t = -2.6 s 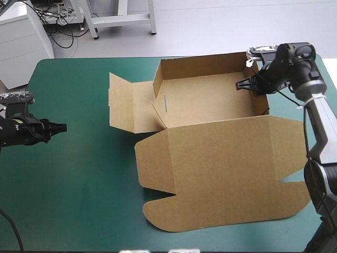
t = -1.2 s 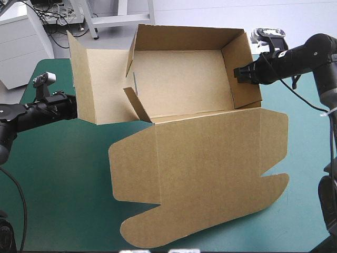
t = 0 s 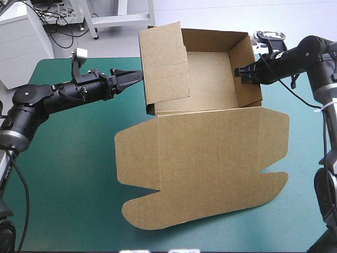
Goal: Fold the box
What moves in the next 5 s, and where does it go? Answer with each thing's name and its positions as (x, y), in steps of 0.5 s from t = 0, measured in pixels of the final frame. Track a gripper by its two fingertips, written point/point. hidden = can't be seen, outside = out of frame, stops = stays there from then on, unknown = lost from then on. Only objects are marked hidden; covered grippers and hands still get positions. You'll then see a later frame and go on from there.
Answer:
brown cardboard box: (200, 129) (199, 127) (202, 131) (200, 135) (196, 136) (193, 138) (191, 139) (189, 141) (185, 144) (180, 148) (180, 152)
left gripper: (143, 73)/(143, 77) (150, 71)/(150, 75) (157, 75)/(157, 79) (161, 81)/(160, 84) (160, 84)/(159, 87) (159, 86)/(158, 89) (158, 88)/(157, 92) (153, 94)/(151, 96) (148, 99)/(145, 99) (144, 102)/(141, 102) (145, 107)/(142, 107)
right gripper: (242, 80)/(244, 81) (242, 79)/(244, 80) (245, 84)/(248, 84) (241, 89)/(244, 89) (236, 90)/(239, 90) (232, 91)/(235, 91) (229, 93)/(232, 93) (228, 95)/(231, 95) (225, 101)/(228, 101) (222, 108)/(225, 108) (222, 113)/(224, 113)

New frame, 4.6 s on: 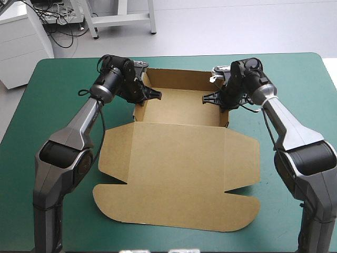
brown cardboard box: (179, 150) (180, 152) (179, 152) (179, 152) (179, 152) (179, 152) (179, 152) (179, 152) (179, 152) (179, 152) (200, 153)
left gripper: (143, 103)/(140, 103) (145, 107)/(142, 107) (146, 105)/(137, 104) (147, 98)/(126, 95) (144, 85)/(121, 83) (128, 81)/(105, 79) (94, 116)/(68, 111) (65, 153)/(37, 144) (57, 165)/(29, 156) (58, 170)/(31, 158) (65, 172)/(39, 161)
right gripper: (221, 110)/(224, 110) (222, 113)/(224, 113) (219, 113)/(228, 112) (216, 110)/(236, 108) (219, 101)/(241, 100) (220, 98)/(244, 96) (220, 98)/(244, 96) (219, 101)/(242, 99) (215, 110)/(237, 109) (219, 115)/(226, 114) (236, 113)/(239, 112)

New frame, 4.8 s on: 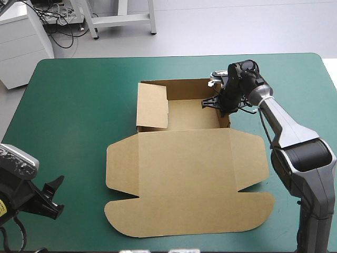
brown cardboard box: (186, 157) (220, 147) (252, 142) (263, 139) stops
left gripper: (64, 177)/(37, 163) (66, 167)/(42, 157) (66, 164)/(43, 155) (64, 163)/(43, 155) (64, 162)/(43, 155) (65, 162)/(42, 154) (68, 165)/(46, 157) (73, 168)/(50, 161) (77, 176)/(55, 169) (81, 190)/(62, 182) (83, 196)/(66, 189)
right gripper: (222, 115)/(224, 115) (256, 109)/(259, 109) (295, 108)/(299, 108) (301, 105)/(317, 107) (301, 96)/(323, 99) (294, 82)/(317, 84) (281, 108)/(303, 107) (266, 143)/(288, 138) (260, 177)/(278, 170) (264, 198)/(276, 190) (262, 200)/(273, 193)

